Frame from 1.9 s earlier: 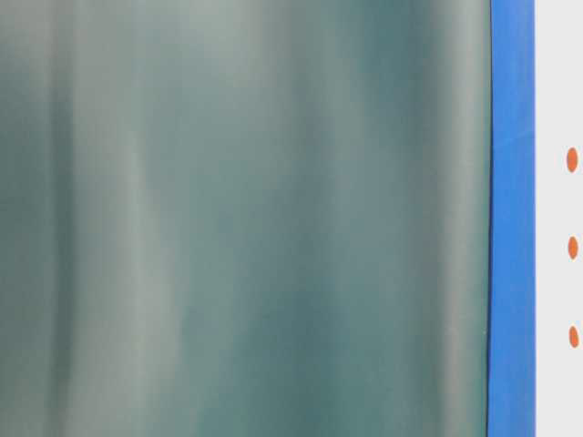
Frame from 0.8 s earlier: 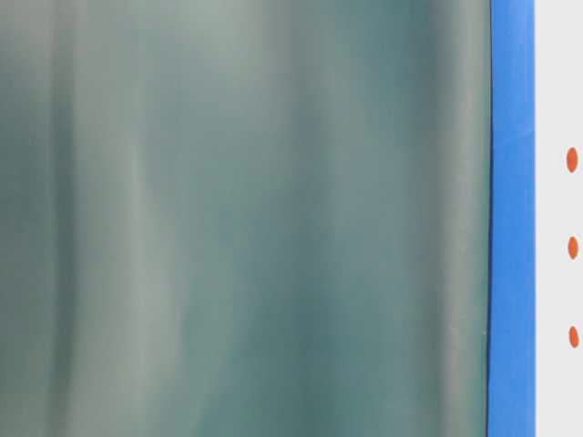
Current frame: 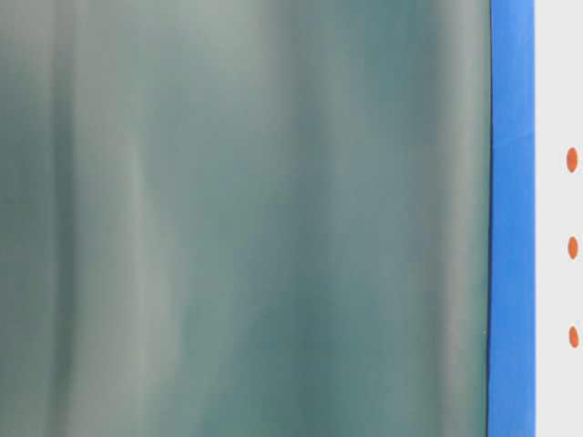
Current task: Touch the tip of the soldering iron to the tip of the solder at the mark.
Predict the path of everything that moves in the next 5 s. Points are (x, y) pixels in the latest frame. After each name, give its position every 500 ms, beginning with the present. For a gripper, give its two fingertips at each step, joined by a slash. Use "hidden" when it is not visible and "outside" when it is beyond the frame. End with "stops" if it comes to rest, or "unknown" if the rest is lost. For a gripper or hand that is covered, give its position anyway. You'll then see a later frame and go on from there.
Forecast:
red-handled soldering iron: hidden hidden hidden hidden hidden (517, 56) (491, 86) (483, 103) (483, 108) (483, 108) (484, 135)
yellow solder wire: hidden hidden hidden hidden hidden (574, 391) (542, 378) (545, 388) (564, 392) (580, 393) (581, 393)
right gripper: outside outside outside outside outside (541, 7)/(534, 11) (513, 44)/(506, 48) (505, 64)/(498, 68) (505, 70)/(498, 73) (505, 70)/(498, 74) (504, 102)/(497, 106)

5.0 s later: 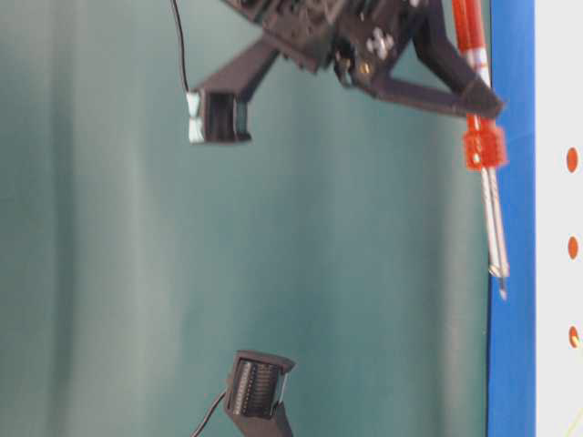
red-handled soldering iron: (484, 138) (518, 186) (527, 185) (535, 184) stops
yellow solder wire: (581, 393) (581, 393) (581, 394) (581, 394) (580, 394) (580, 390) (580, 390) (580, 390) (580, 390) (546, 390) (491, 395)
right gripper: (504, 106)/(497, 109) (538, 158)/(531, 162) (547, 157)/(540, 161) (556, 155)/(548, 160) stops

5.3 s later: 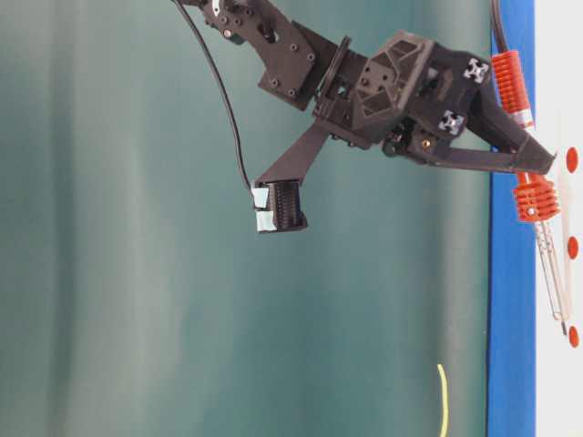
red-handled soldering iron: (533, 188) (477, 131) (463, 101) (455, 77) (465, 66) (493, 79) (536, 96) (544, 91) stops
yellow solder wire: (445, 402) (450, 402) (461, 385) (492, 360) (545, 339) (554, 338) (561, 345) stops
right gripper: (555, 158)/(547, 163) (499, 99)/(493, 102) (487, 67)/(480, 70) (480, 40)/(472, 44) (488, 29)/(481, 33) (515, 42)/(508, 46) (557, 60)/(550, 63) (567, 53)/(560, 58) stops
left gripper: outside outside outside (475, 423)/(467, 416) (547, 373)/(539, 364) (561, 366)/(553, 356) (565, 375)/(557, 364) stops

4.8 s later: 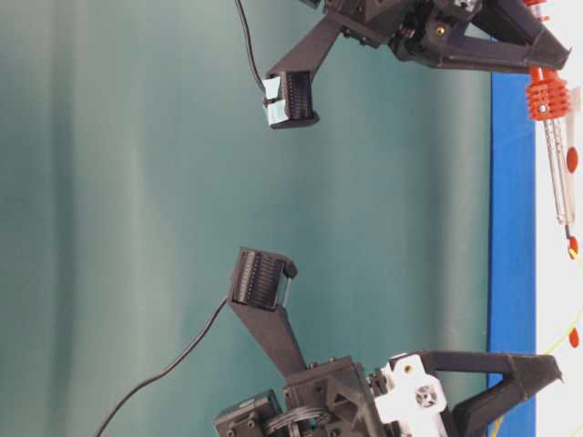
red-handled soldering iron: (547, 93) (547, 93) (547, 93) (547, 93) (547, 93) (543, 96) (474, 42) (452, 13) (454, 9) (456, 9) (472, 9)
yellow solder wire: (558, 342) (558, 342) (558, 342) (550, 344) (520, 351) (484, 367) (477, 373) (466, 362) (468, 317) (513, 283) (523, 285)
left gripper: (561, 373)/(554, 362) (561, 373)/(554, 362) (561, 373)/(554, 362) (549, 379)/(542, 369) (503, 403)/(497, 393) (460, 429)/(453, 421) (451, 435)/(444, 431) (447, 422)/(440, 413) (483, 334)/(476, 324) (549, 269)/(542, 258) (565, 266)/(557, 255)

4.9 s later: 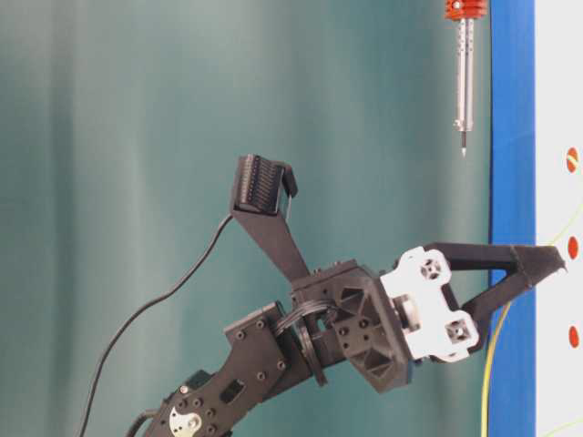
red-handled soldering iron: (466, 8) (504, 13) (533, 13) (543, 12) stops
yellow solder wire: (522, 284) (527, 289) (527, 289) (525, 287) (523, 286) (522, 285) (522, 285) (522, 285) (522, 285) (521, 286) (512, 291)
left gripper: (564, 265)/(557, 254) (569, 273)/(562, 262) (569, 273)/(562, 262) (567, 271)/(559, 260) (565, 270)/(558, 259) (564, 269)/(557, 258) (564, 269)/(557, 258) (564, 269)/(557, 258) (564, 269)/(557, 258) (562, 270)/(555, 259) (553, 277)/(545, 267)

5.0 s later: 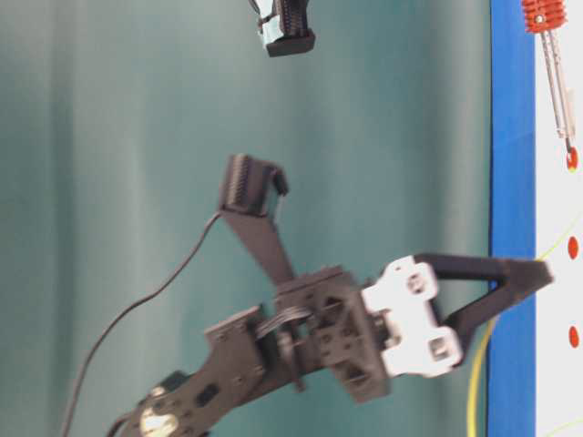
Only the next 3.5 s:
red-handled soldering iron: (545, 15) (545, 15) (522, 16) (428, 7) (435, 9) (578, 20) hidden hidden
yellow solder wire: (512, 291) (459, 322) (443, 329) (447, 328) (461, 350) hidden hidden hidden
left gripper: (552, 278)/(545, 268) (467, 350)/(460, 339) (444, 372)/(437, 361) (432, 405)/(424, 395) (443, 435)/(434, 430) outside outside outside

